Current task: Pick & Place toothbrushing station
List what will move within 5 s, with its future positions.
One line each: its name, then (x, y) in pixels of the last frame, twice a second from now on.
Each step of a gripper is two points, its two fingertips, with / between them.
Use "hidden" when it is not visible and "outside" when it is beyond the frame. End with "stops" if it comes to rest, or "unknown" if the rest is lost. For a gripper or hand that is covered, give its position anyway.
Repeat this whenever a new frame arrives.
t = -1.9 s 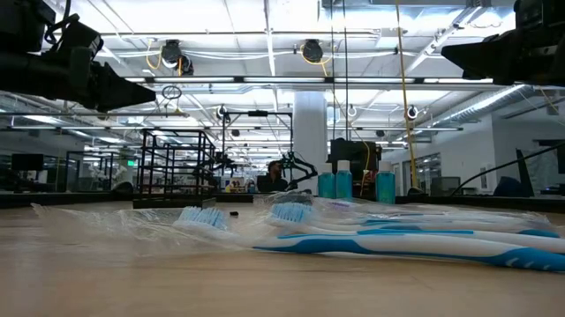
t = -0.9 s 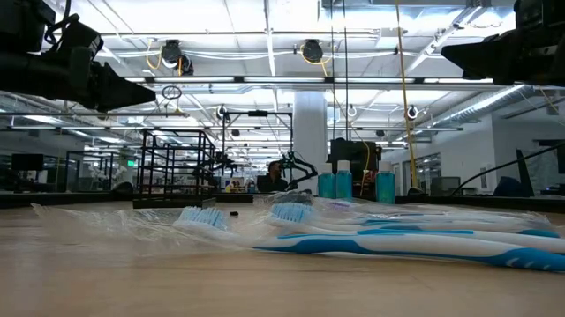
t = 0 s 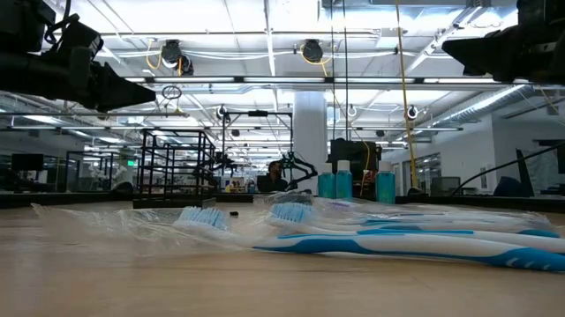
robot's right gripper: (443, 67)/(443, 67) (444, 57)/(443, 57) (426, 97)/(428, 99) (391, 142)/(397, 144) (380, 156)/(389, 157) (401, 182)/(409, 182) (401, 197)/(410, 198) (393, 187)/(401, 188) (382, 196)/(391, 196) (378, 191)/(384, 190) (377, 189)/(381, 188)

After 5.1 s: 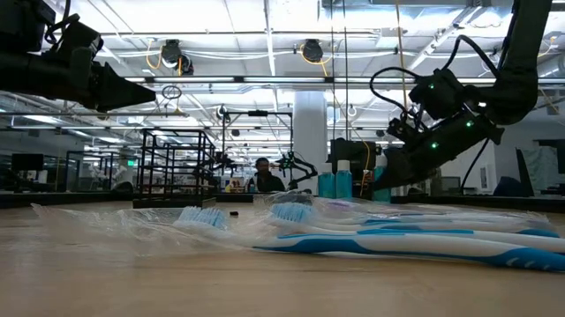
blue mouthwash bottle with white cap: (381, 180) (362, 138) (342, 97) (323, 117) (314, 134) (316, 137) (317, 137) (317, 135) (315, 121) (314, 108) (259, 86)
robot's left gripper: (156, 98)/(156, 96) (156, 98)/(156, 96) (157, 72)/(157, 66) (173, 65)/(172, 57) (259, 98)/(262, 82) (321, 109)/(326, 95) (326, 115)/(332, 102) (326, 117)/(330, 108) (326, 116)/(329, 111) (324, 88)/(326, 83) (256, 68)/(258, 64)
robot's right gripper: (374, 184)/(378, 184) (348, 128)/(350, 132) (330, 100)/(330, 105) (311, 133)/(313, 138) (305, 140)/(307, 144) (308, 144)/(309, 147) (309, 145)/(310, 149) (308, 144)/(310, 148) (308, 144)/(310, 148) (308, 141)/(312, 148) (335, 133)/(340, 144)

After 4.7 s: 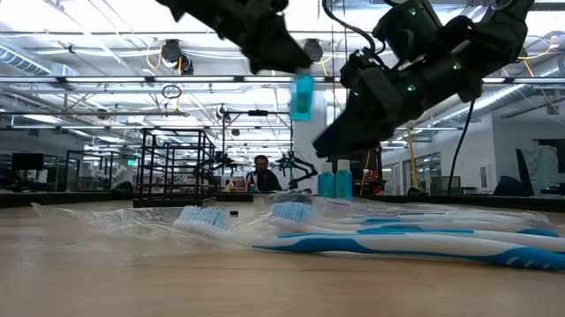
blue mouthwash bottle with white cap: (302, 93) (230, 81) (190, 122) (189, 137) (188, 153) (187, 169) stops
robot's left gripper: (304, 72)/(306, 67) (228, 63)/(230, 58) (197, 99)/(199, 97) (186, 125)/(188, 123) (182, 141)/(184, 139) (189, 153)/(192, 151) (189, 154)/(192, 151) (197, 143)/(200, 140) (199, 140)/(202, 135) (202, 135)/(204, 130) (199, 93)/(201, 86)
robot's right gripper: (318, 144)/(322, 153) (342, 135)/(348, 144) stops

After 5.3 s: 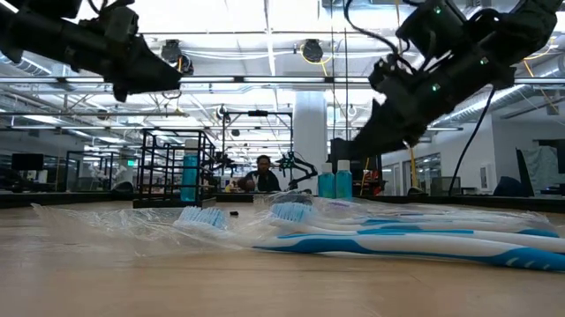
blue mouthwash bottle with white cap: (343, 182) (343, 182) (343, 182) (343, 182) (342, 182) (334, 176) (320, 156) (304, 137) (306, 138) stops
robot's left gripper: (179, 86)/(182, 78) (168, 98)/(173, 92) (168, 101)/(173, 96) (168, 101)/(173, 97) (168, 101)/(173, 97) (168, 101)/(174, 96) (204, 74)/(207, 66) (272, 108)/(266, 94) (305, 119)/(302, 106) (310, 118)/(306, 105) (308, 118)/(306, 113)
robot's right gripper: (352, 149)/(361, 155) (353, 190)/(368, 191) (341, 204)/(356, 204) (340, 199)/(354, 198) (338, 193)/(347, 193) (328, 189)/(331, 190) (306, 156)/(308, 159) (292, 143)/(293, 146) (296, 148)/(296, 151) stops

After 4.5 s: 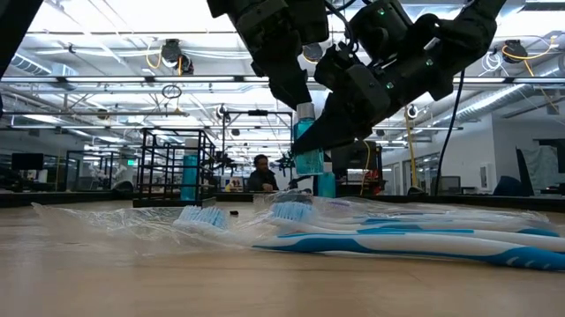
blue mouthwash bottle with white cap: (308, 141) (309, 142) (306, 136) (282, 109) (225, 73) (182, 91) (171, 116) (172, 131) (174, 146) (177, 158) (180, 169)
robot's left gripper: (310, 118)/(306, 105) (308, 118)/(306, 113) (307, 117)/(306, 113) (288, 81)/(288, 78) (216, 48)/(217, 46) (176, 77)/(177, 75) (174, 96)/(175, 94) (173, 99)/(175, 97) (176, 124)/(178, 123) (184, 127)/(186, 126) (183, 148)/(186, 146)
robot's right gripper: (297, 149)/(297, 151) (298, 150)/(297, 152) (298, 150)/(298, 152) (299, 143)/(299, 152) (317, 129)/(316, 143) stops

